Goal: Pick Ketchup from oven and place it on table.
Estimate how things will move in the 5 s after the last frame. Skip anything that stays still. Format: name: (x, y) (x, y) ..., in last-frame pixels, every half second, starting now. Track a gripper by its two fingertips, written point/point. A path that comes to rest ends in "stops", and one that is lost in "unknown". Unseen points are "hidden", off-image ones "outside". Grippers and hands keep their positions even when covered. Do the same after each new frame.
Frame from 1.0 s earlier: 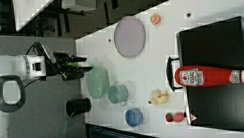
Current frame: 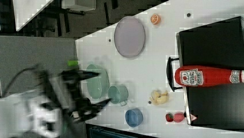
red ketchup bottle: (209, 76) (209, 76) (209, 76) (193, 74) (156, 67) (120, 61) (105, 60) (124, 65) (142, 71) (151, 74) (151, 74)
black robot gripper: (100, 74)/(112, 99) (138, 71)/(146, 96) (176, 69)/(180, 92) (181, 65)/(184, 88) (145, 61)/(151, 81) (110, 57)/(118, 75) (96, 57)/(105, 72) (116, 63)/(124, 76) (136, 70)/(143, 80) (135, 68)/(142, 78) (114, 57)/(122, 70)

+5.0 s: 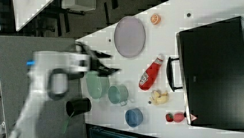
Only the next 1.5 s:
black robot gripper: (112, 56)/(120, 70) (80, 52)/(88, 72) (79, 56)/(87, 74) (85, 59)/(93, 75)

